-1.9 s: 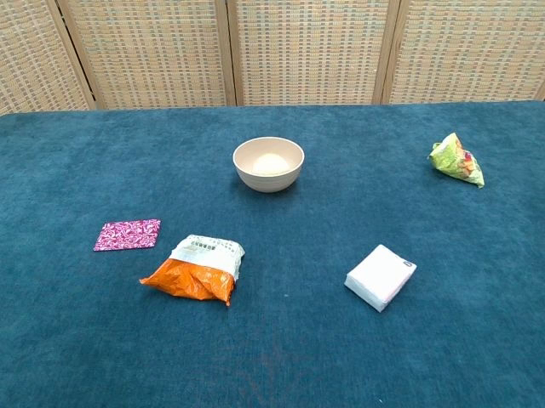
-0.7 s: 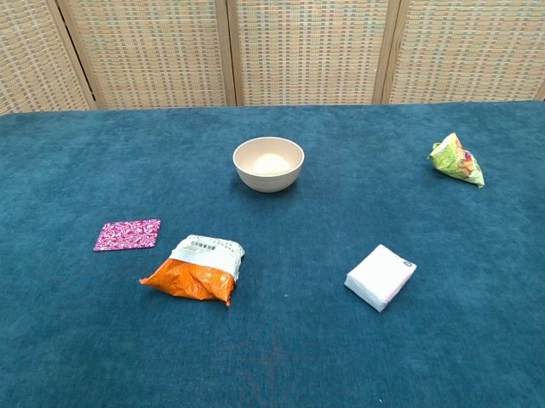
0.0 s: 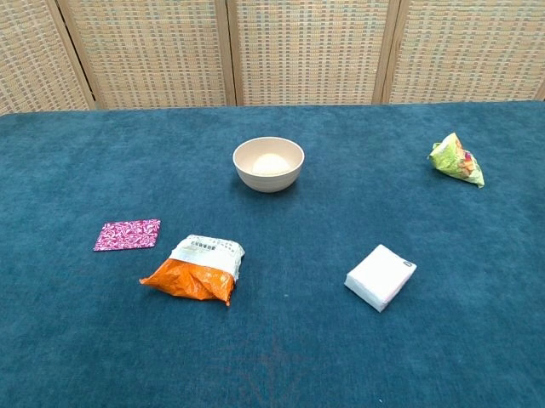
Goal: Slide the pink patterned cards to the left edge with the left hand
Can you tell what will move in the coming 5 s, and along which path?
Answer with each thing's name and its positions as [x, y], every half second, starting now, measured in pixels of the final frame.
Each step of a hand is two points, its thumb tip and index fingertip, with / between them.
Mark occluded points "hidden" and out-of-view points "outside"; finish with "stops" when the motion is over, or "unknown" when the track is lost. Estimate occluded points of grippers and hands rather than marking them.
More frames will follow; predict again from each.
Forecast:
pink patterned card: [128, 235] [128, 235] [128, 235] [128, 235] [128, 235] [103, 235] [58, 238] [29, 242] [15, 244] [15, 244] hidden
pink patterned card: [128, 235] [128, 235] [128, 235] [128, 235] [128, 235] [118, 235] [114, 236] [113, 236] [113, 236] [113, 236] [113, 242]
left robot hand: outside [0, 223]/[25, 184] [39, 236]/[88, 202] [92, 251]/[132, 219] [101, 264]/[140, 230] [76, 265]/[118, 231] [26, 269]/[72, 235] [16, 242]/[64, 207] [40, 230]/[85, 197] [78, 250]/[118, 219] [83, 266]/[123, 234]

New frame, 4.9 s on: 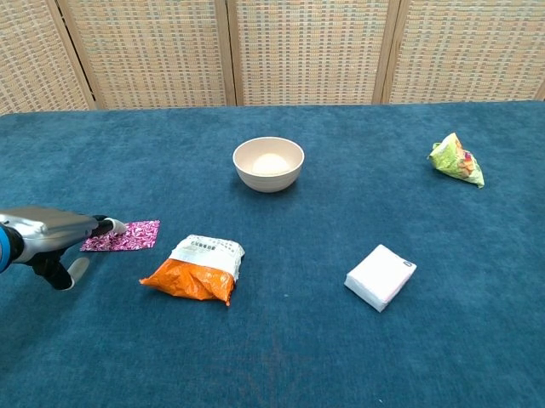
pink patterned card: [114, 237] [107, 261] [104, 281] [100, 298] stops
left robot hand: [86, 260]/[124, 229] [72, 289]/[119, 253] [58, 259]/[106, 212] [41, 227]/[87, 164] [26, 198]/[55, 112] [58, 215]/[79, 165] [90, 239]/[107, 194] [107, 249]/[124, 207] [114, 256]/[131, 214] [114, 257]/[127, 218] [114, 257]/[125, 220]

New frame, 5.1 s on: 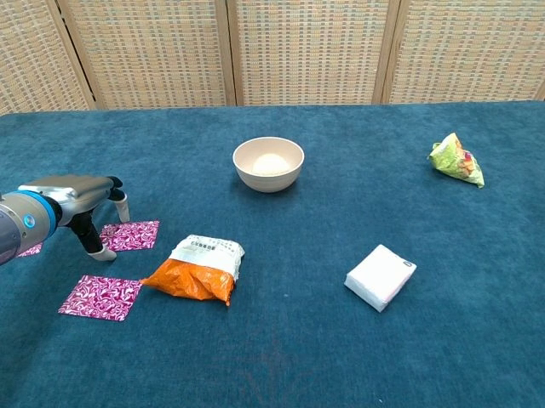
pink patterned card: [126, 236] [125, 236] [123, 235] [116, 227] [86, 215] [24, 215] [3, 226] [3, 224] [4, 237] stops
left robot hand: [114, 257]/[125, 220] [113, 256]/[124, 221] [109, 253]/[119, 220] [100, 240]/[112, 213] [66, 227]/[79, 202] [4, 226]/[19, 201] outside outside outside [0, 251]/[11, 208] [49, 280]/[74, 234]

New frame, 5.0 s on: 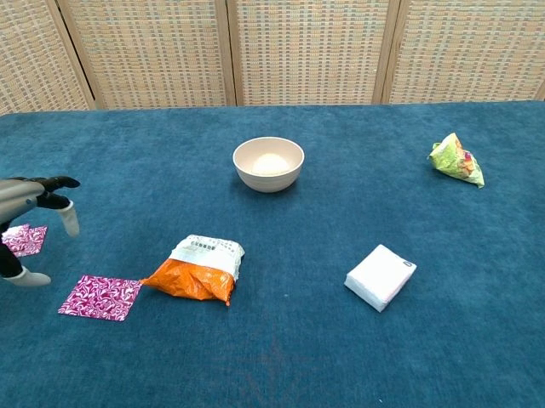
pink patterned card: [100, 298] [100, 298] [100, 298] [100, 298] [100, 298] [100, 298] [100, 298] [100, 298] [99, 296] [91, 290] [65, 258]
left robot hand: [49, 280]/[74, 234] [94, 311]/[122, 263] [87, 310]/[120, 256] [79, 317]/[114, 262] [77, 322]/[112, 269] [78, 323]/[112, 271] [79, 322]/[111, 272] [79, 320]/[107, 274] [78, 318]/[103, 273] [69, 309]/[94, 268] [43, 278]/[62, 239]

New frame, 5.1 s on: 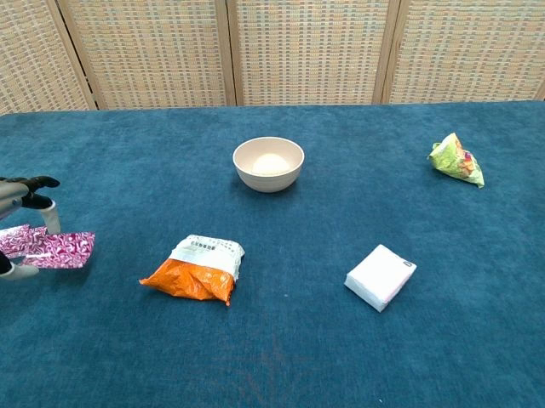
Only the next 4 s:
pink patterned card: [59, 251] [12, 217] [1, 220] [2, 230] [3, 237] [4, 241] stops
left robot hand: [37, 271]/[54, 232] [0, 235]/[6, 201] outside outside outside outside [0, 258]/[1, 215] [0, 251]/[6, 206] outside

